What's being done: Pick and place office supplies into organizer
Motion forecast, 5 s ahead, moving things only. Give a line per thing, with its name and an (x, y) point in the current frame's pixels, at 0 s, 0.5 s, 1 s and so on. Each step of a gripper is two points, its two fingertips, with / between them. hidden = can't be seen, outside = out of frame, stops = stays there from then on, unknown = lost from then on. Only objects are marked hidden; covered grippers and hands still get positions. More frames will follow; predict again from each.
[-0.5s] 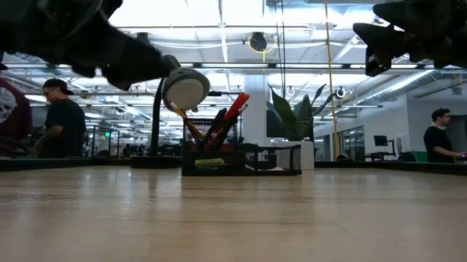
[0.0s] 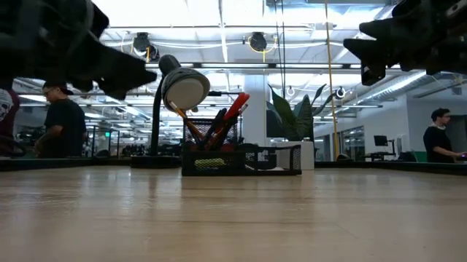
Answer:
robot's left gripper: (157, 75)/(144, 64) (148, 90)/(138, 81) (141, 83)/(131, 73) (132, 81)/(122, 71) (124, 83)/(115, 74) (119, 76)/(109, 66) stops
robot's right gripper: (360, 46)/(347, 58) (358, 46)/(346, 57) (367, 38)/(354, 50) (379, 43)/(365, 54) (384, 41)/(370, 52) (385, 54)/(371, 63) (385, 58)/(371, 67) stops

